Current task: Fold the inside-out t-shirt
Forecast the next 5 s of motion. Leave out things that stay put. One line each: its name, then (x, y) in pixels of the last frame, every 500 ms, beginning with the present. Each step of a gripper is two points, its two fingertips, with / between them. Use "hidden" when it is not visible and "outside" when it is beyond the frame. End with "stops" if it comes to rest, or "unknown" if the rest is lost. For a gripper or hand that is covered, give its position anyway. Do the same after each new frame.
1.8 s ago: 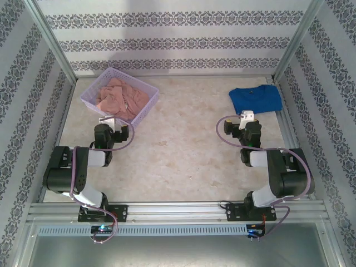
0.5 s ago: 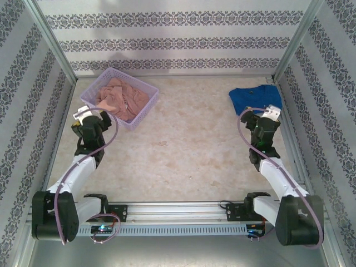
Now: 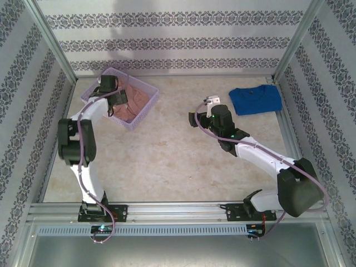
pink t-shirt: (122, 100) (123, 101) (154, 92) (181, 113) (190, 129) stops
lilac plastic basket: (120, 98) (120, 98) (120, 98) (120, 98) (120, 98) (120, 101) (120, 104) (120, 105) (104, 104) (83, 104) (80, 103)
robot's left gripper: (102, 101)/(121, 97) (117, 94)/(118, 94) (130, 31)/(132, 32) (170, 105)/(187, 109) (114, 106)/(132, 101) (106, 118)/(116, 114) (88, 114)/(95, 113) (132, 93)/(147, 93) (154, 109)/(167, 110) (116, 105)/(129, 103) (111, 87)/(125, 85)
robot's right gripper: (193, 112)/(212, 109) (194, 116)/(213, 114) (211, 98)/(232, 97) (241, 93)/(266, 96) (195, 113)/(215, 110) (184, 118)/(202, 113) (182, 119)/(200, 114) (186, 116)/(205, 112) (202, 111)/(222, 110) (199, 113)/(219, 113) (197, 123)/(215, 122)

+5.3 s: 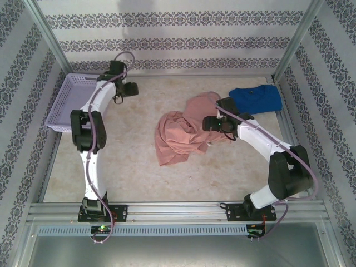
pink t-shirt: (190, 129) (190, 129) (191, 120) (189, 104) (191, 97) (199, 81) (208, 65) (196, 87) (182, 112) (179, 106) (177, 97)
robot's left gripper: (121, 94)/(135, 92) (158, 151)/(170, 154) (168, 141)/(168, 141) (125, 78)/(126, 78) (106, 55)/(107, 55) (133, 25)/(133, 25) (137, 18)/(138, 18) (98, 99)/(110, 94) (133, 136)/(146, 132) (139, 153)/(148, 152) (130, 119)/(130, 119)
robot's right gripper: (207, 125)/(224, 126) (221, 135)/(232, 138) (224, 115)/(224, 115) (241, 65)/(241, 65) (239, 58)/(240, 58) (252, 33)/(252, 33) (232, 27)/(232, 27) (141, 143)/(149, 139) (216, 125)/(227, 128) (222, 138)/(230, 140) (229, 105)/(230, 105)

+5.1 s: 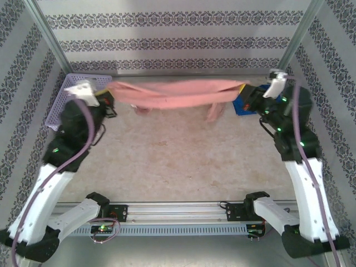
pink t-shirt: (177, 95) (174, 75) (172, 63) (175, 85) (177, 108) (179, 121) stops
robot's left gripper: (110, 92)/(110, 92) (95, 40)/(95, 40) (78, 1)/(78, 1) (128, 111)/(128, 111) (147, 158)/(147, 158) (140, 152)/(153, 156) (185, 148)/(192, 157) (190, 151)/(191, 153) (190, 148)/(191, 148) stops
robot's right gripper: (241, 86)/(242, 87) (253, 36)/(254, 36) outside (235, 101)/(236, 101) (229, 135)/(230, 135) (229, 147)/(231, 148) (229, 141)/(231, 142) (230, 139)/(232, 139) (231, 139)/(232, 139) (231, 139)/(232, 140) (232, 140)/(237, 142)

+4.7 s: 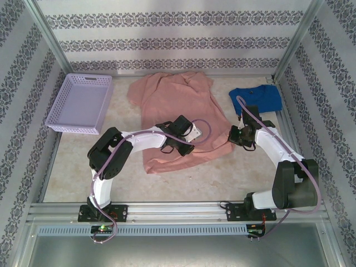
pink t-shirt: (179, 121) (181, 122) (180, 122) (179, 120) (177, 119) (178, 120) (177, 120) (176, 120) (175, 117) (173, 117) (168, 118)
robot's left gripper: (190, 149)/(191, 149) (191, 144)/(191, 144) (182, 133)/(183, 133) (182, 118)/(182, 118) (179, 117)/(179, 117) (181, 120)/(182, 120) (178, 120)/(178, 120) (189, 127)/(189, 127) (187, 117)/(187, 117) (188, 117)/(188, 117) (186, 124)/(187, 124)
robot's right gripper: (231, 140)/(232, 140) (231, 137)/(240, 139) (191, 155)/(195, 154) (178, 146)/(180, 144) (180, 133)/(183, 132) (182, 128)/(185, 127) (186, 130)/(190, 128) (180, 119)/(185, 117) (179, 120)/(188, 115) (175, 125)/(183, 116) (167, 122)/(176, 115)

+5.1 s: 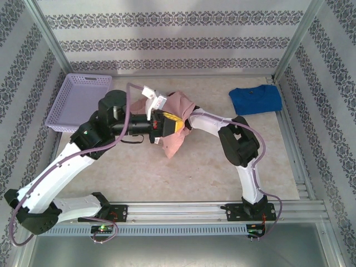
pink t-shirt: (167, 118) (166, 125) (160, 125) (163, 128) (162, 122) (175, 140) (175, 140) (174, 137) (175, 139) (176, 132) (178, 136)
robot's left gripper: (183, 123)/(183, 123) (174, 113)/(174, 113) (121, 91)/(121, 91) (123, 105)/(124, 105) (123, 114)/(123, 114) (142, 123)/(155, 122) (169, 129)/(169, 129) (133, 133)/(137, 132) (158, 120)/(171, 121) (149, 115)/(149, 115) (130, 134)/(134, 132)
robot's right gripper: (166, 124)/(175, 117) (169, 130)/(174, 128) (180, 135)/(180, 135) (174, 126)/(175, 126) (181, 100)/(181, 99) (185, 117)/(185, 117) (188, 116)/(188, 115) (203, 116)/(203, 116) (199, 126)/(199, 126) (203, 103)/(203, 103) (210, 137)/(210, 137)

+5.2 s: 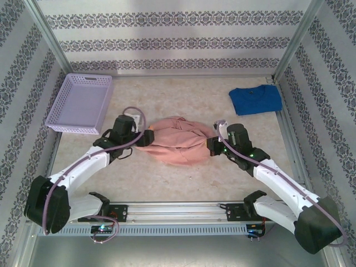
pink t-shirt: (178, 141) (178, 141) (178, 140) (179, 136) (177, 135) (174, 135) (171, 135) (173, 145) (175, 153) stops
robot's left gripper: (139, 134)/(151, 134) (166, 134)/(175, 140) (172, 119)/(172, 119) (169, 111)/(169, 111) (169, 112)/(169, 112) (163, 108)/(163, 108) (155, 98)/(155, 98) (173, 159)/(173, 159) (163, 159)/(172, 164) (160, 155)/(169, 156) (168, 151)/(168, 151)
robot's right gripper: (207, 140)/(207, 140) (208, 130)/(208, 130) (207, 126)/(208, 126) (206, 116)/(215, 113) (173, 140)/(180, 133) (179, 125)/(179, 125) (183, 122)/(184, 122) (192, 134)/(198, 131) (179, 151)/(189, 150) (193, 145)/(193, 145) (193, 145)/(194, 145)

